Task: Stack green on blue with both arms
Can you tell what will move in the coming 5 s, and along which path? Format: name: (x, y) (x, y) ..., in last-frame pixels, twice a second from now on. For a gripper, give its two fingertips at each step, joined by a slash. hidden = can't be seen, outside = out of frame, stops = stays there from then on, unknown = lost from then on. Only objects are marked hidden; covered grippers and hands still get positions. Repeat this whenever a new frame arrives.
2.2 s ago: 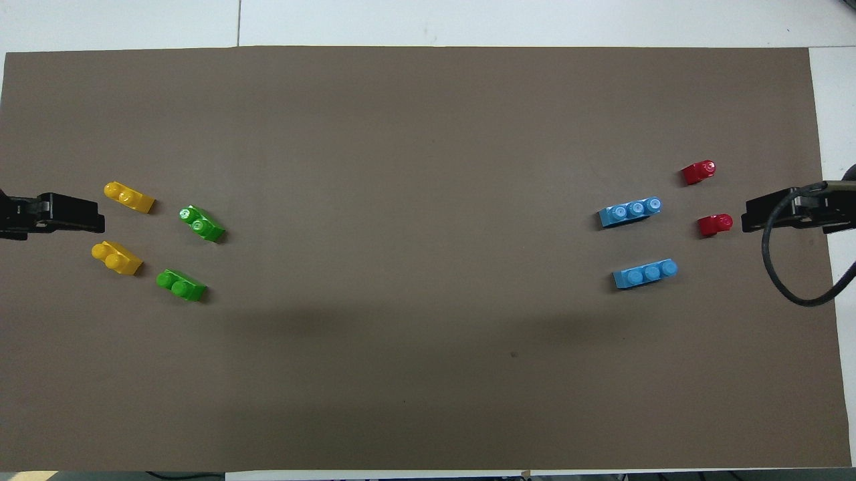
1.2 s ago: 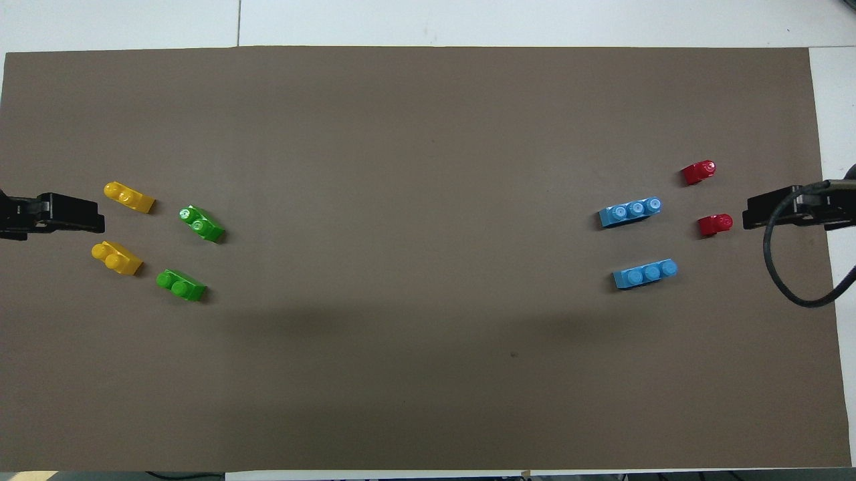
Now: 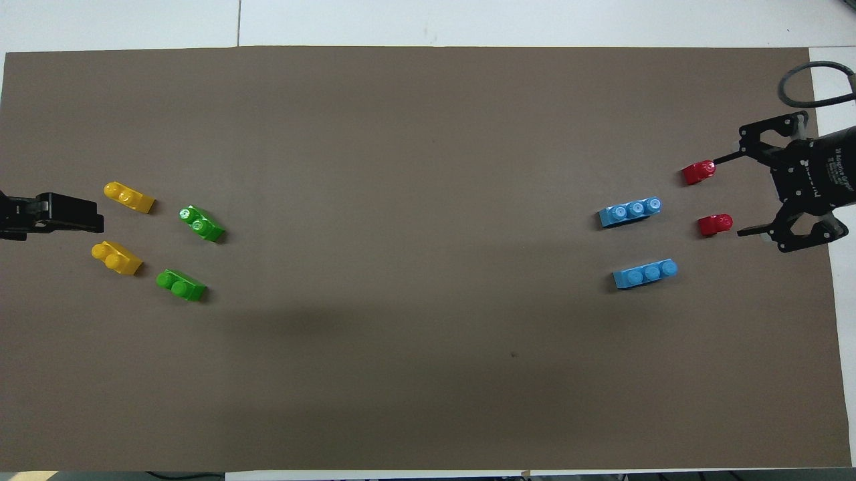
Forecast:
long blue toy brick: (630, 212) (630, 212) (630, 212) (630, 212) (630, 212) (630, 212) (630, 212) (626, 202) (565, 176) (493, 169) (446, 187)
robot's left gripper: (96, 223)/(23, 231) (96, 209)/(30, 241) (120, 204)/(72, 250) (156, 208)/(119, 253) (180, 210)/(147, 252) (195, 205)/(166, 246) (205, 205)/(176, 244) (208, 208)/(181, 247) (208, 204)/(182, 244) (207, 207)/(189, 236) (204, 210)/(195, 224)
robot's right gripper: (742, 228)/(720, 163) (713, 215)/(698, 156) (686, 219)/(667, 169) (688, 220)/(669, 174) (673, 217)/(655, 172) (656, 224)/(640, 181) (648, 223)/(635, 185) (639, 207)/(633, 191) (599, 179)/(595, 160) (498, 173)/(497, 154) (458, 199)/(458, 181)

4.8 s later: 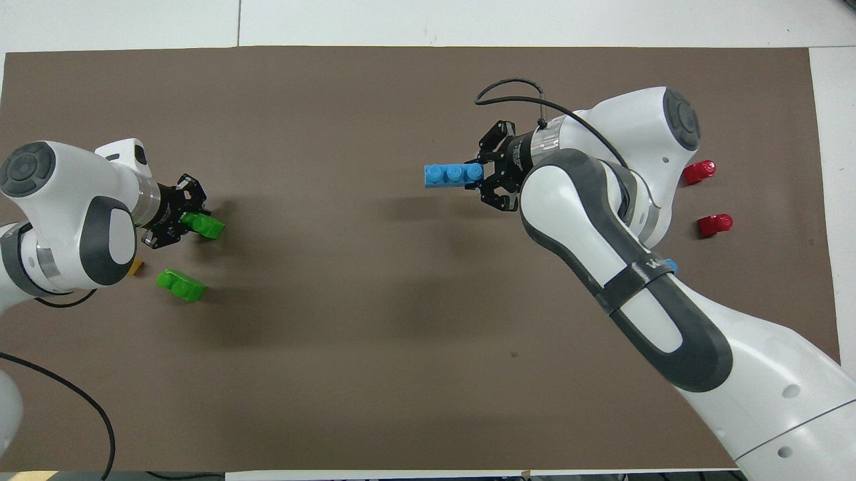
green toy brick: (202, 223) (205, 218) (229, 204) (284, 213) (337, 227) (374, 228) (392, 222) (403, 221) (409, 220) stops
long blue toy brick: (453, 175) (438, 200) (431, 212) (418, 221) stops
robot's left gripper: (204, 211)/(194, 226) (208, 205)/(199, 220) (223, 187)/(217, 205) (288, 204)/(284, 224) (331, 219)/(330, 239) (369, 220)/(371, 239) (385, 213)/(387, 231) (395, 212)/(398, 230) stops
robot's right gripper: (470, 184)/(469, 165) (453, 210)/(453, 192) (448, 221)/(447, 204) (432, 229)/(432, 212) stops

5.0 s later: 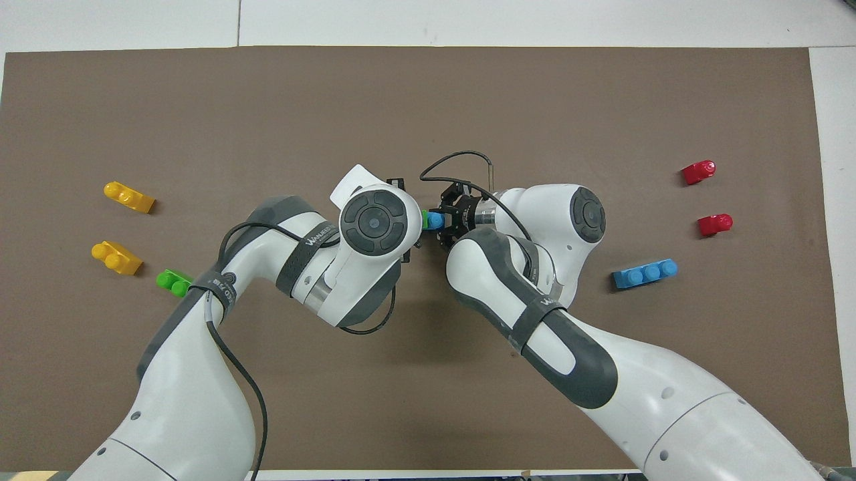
robot's left gripper: (401, 210)/(403, 227) (393, 193)/(395, 236) (359, 181)/(356, 234) (302, 162)/(294, 214) (256, 153)/(237, 202) (199, 160)/(165, 204) (152, 185)/(98, 214) (107, 212)/(41, 226) (82, 222)/(8, 229) stops
robot's right gripper: (434, 228)/(434, 211) (433, 228)/(434, 211) (441, 236)/(443, 194) (487, 224)/(485, 183) (552, 217)/(531, 179) (597, 192)/(558, 168) (657, 185)/(603, 175) (771, 206)/(703, 207) (808, 230)/(738, 229) (815, 220)/(743, 221) (815, 213)/(743, 213)

